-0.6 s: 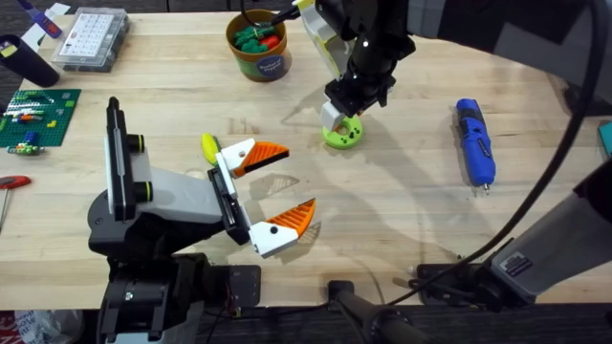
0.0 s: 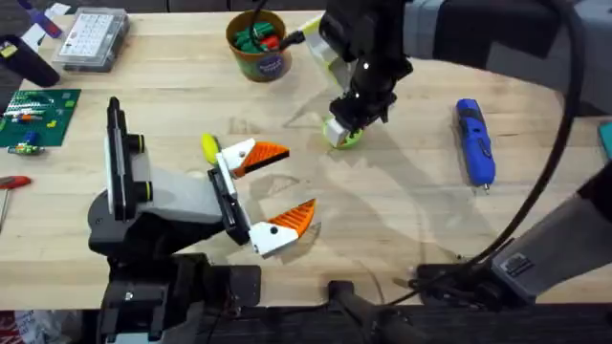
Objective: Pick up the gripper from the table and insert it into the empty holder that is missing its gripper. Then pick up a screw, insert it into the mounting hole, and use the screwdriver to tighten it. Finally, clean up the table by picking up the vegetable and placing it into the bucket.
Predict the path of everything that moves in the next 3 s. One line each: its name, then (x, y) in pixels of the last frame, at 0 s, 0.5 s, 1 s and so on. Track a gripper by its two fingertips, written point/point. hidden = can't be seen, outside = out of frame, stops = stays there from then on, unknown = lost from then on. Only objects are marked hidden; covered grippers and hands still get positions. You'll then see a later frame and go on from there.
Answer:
right gripper: (335, 143)/(365, 124) (334, 145)/(364, 127) (336, 143)/(360, 129) (339, 140)/(356, 131) stops

